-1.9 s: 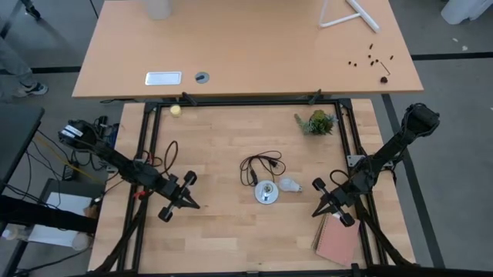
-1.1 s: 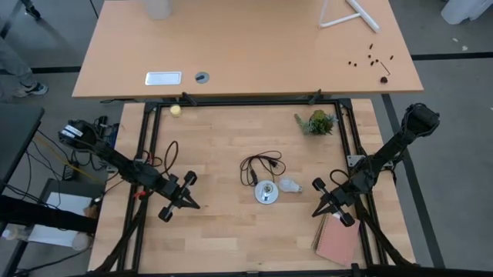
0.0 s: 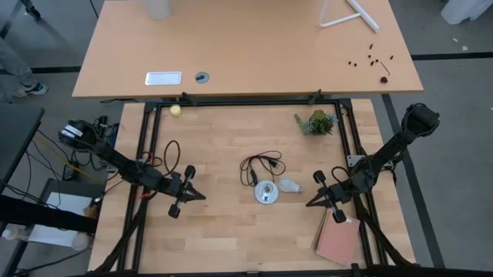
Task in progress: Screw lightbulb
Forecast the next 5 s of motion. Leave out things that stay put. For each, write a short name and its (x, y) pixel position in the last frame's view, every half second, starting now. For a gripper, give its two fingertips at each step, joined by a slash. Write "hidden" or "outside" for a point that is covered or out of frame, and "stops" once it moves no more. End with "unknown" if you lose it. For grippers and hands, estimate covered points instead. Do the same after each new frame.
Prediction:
robot's left gripper: (206, 199)/(206, 199) (206, 198)/(206, 199) (203, 196)/(203, 197) (197, 193)/(197, 193) stops
robot's right gripper: (306, 206)/(306, 205) (312, 196)/(312, 196) (314, 195)/(313, 194) (314, 195)/(313, 195) (309, 200)/(308, 199) (306, 202)/(306, 202) (308, 200)/(307, 199) (313, 188)/(312, 187) (319, 190)/(319, 189) (317, 194)/(317, 194) (320, 187)/(320, 186)

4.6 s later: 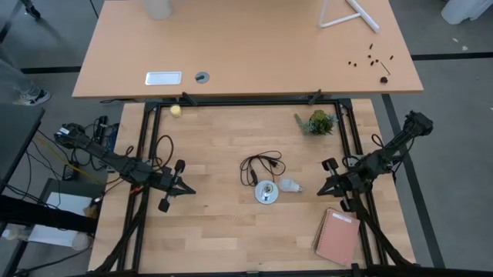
robot's right gripper: (318, 195)/(318, 194) (323, 184)/(322, 183) (326, 177)/(326, 176) stops

